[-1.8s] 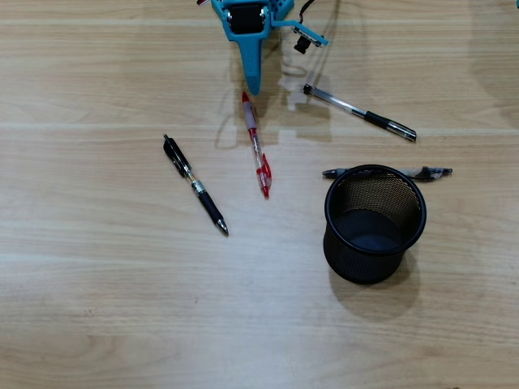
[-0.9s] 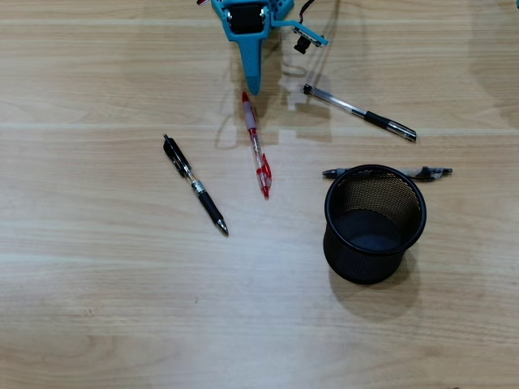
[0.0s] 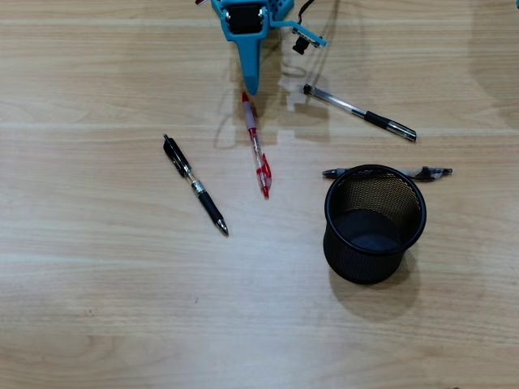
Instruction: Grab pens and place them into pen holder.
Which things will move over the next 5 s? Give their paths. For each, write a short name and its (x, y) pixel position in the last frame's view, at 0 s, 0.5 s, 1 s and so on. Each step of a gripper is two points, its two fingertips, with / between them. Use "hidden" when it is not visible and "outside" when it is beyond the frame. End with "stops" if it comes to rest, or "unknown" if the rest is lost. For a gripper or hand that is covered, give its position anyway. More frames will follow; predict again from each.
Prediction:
black retractable pen: (195, 185) (195, 185) (195, 185) (195, 185) (195, 185) (195, 185) (195, 185) (196, 181) (202, 157) (232, 76) (332, 65)
blue robot gripper: (252, 94)/(252, 91) (251, 94)/(251, 91) (228, 85)/(232, 83) (205, 76)/(212, 76) (183, 138)/(204, 129) (170, 182)/(200, 166) (176, 190)/(201, 176) (186, 184)/(199, 176) (192, 159)/(205, 154) (217, 81)/(236, 74) (316, 80)/(336, 73)

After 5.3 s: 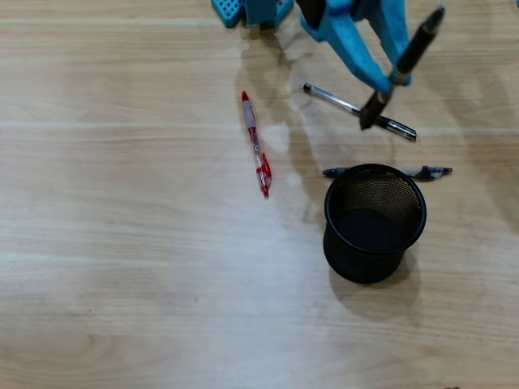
black retractable pen: (402, 68) (392, 156) (385, 227) (386, 226) (388, 225) (379, 231) stops
red pen: (256, 145) (256, 145) (256, 145) (256, 145) (256, 145) (256, 145) (256, 145) (256, 145) (256, 145) (269, 140) (268, 82)
blue robot gripper: (386, 92)/(406, 83) (381, 148)/(404, 138) (367, 183)/(392, 172) (319, 127)/(335, 122) (271, 71)/(279, 72) (230, 74)/(259, 70) (224, 107)/(263, 100) (236, 139)/(269, 132) (247, 141)/(268, 134) (261, 135)/(272, 132) outside

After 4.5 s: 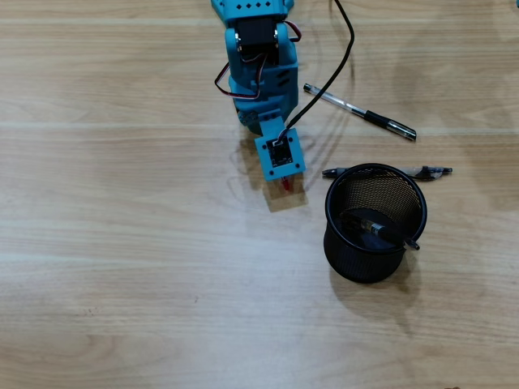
red pen: (269, 140) (268, 82) (266, 25) (327, 36) (431, 93) (411, 168) (390, 211) (388, 217) stops
blue robot gripper: (261, 135)/(272, 132) outside outside outside (413, 126)/(432, 118) (396, 179)/(415, 171) (385, 200)/(410, 189) (383, 185)/(405, 175) (382, 142)/(393, 135) (391, 115)/(392, 107) (412, 136)/(411, 123)

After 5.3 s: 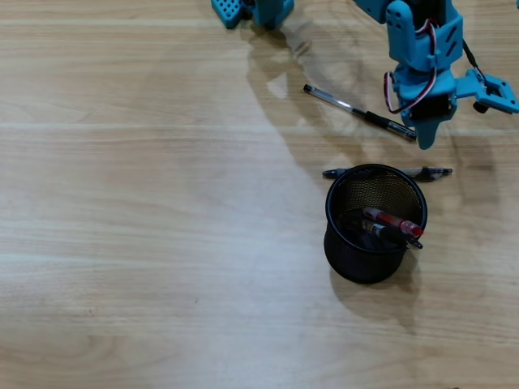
grey-grip retractable pen: (388, 173) (388, 171) (388, 169) (389, 164) (402, 131) (413, 73) (441, 38) (443, 109) (406, 144) (381, 196) (370, 238)
blue robot gripper: (425, 149)/(423, 132) (410, 159)/(409, 141) (395, 169)/(395, 150) (388, 170)/(390, 155) (396, 139)/(400, 127) (397, 84)/(406, 74) (437, 49)/(455, 46) (424, 134)/(443, 127) (391, 163)/(410, 157) (372, 182)/(394, 174) (376, 182)/(405, 170)

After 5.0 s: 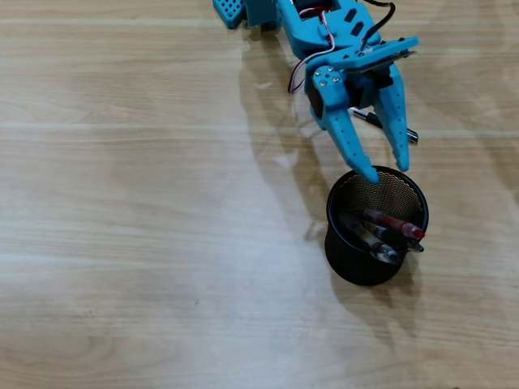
clear capped pen: (362, 114) (362, 114) (362, 114) (362, 114) (362, 114) (362, 114) (362, 114) (362, 114) (363, 112) (374, 98) (376, 88)
blue robot gripper: (376, 182)/(405, 170) (388, 120)/(396, 119) (342, 69)/(348, 67) (344, 87)/(353, 77) (346, 104)/(358, 87) (354, 122)/(369, 97) (364, 129)/(379, 99) (367, 126)/(380, 99) (382, 130)/(392, 108) (397, 122)/(403, 112) (401, 114)/(408, 103)

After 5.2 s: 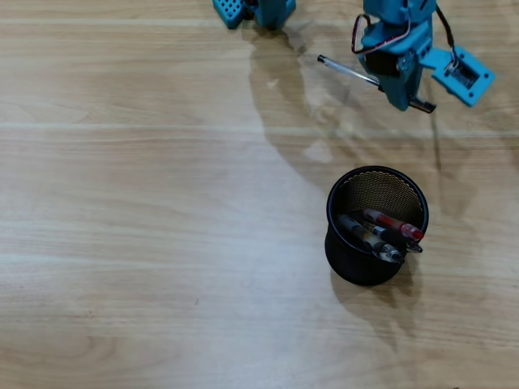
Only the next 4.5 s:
clear capped pen: (376, 83) (413, 57) (458, 66) (425, 157) (391, 206) (397, 207) stops
blue robot gripper: (403, 110)/(410, 99) (448, 62)/(459, 59) (493, 46)/(508, 44) (460, 134)/(479, 128) (440, 160)/(461, 152) (401, 128)/(413, 124) (295, 49)/(298, 45) (257, 58)/(258, 55) (258, 85)/(258, 82) (259, 90)/(259, 87)

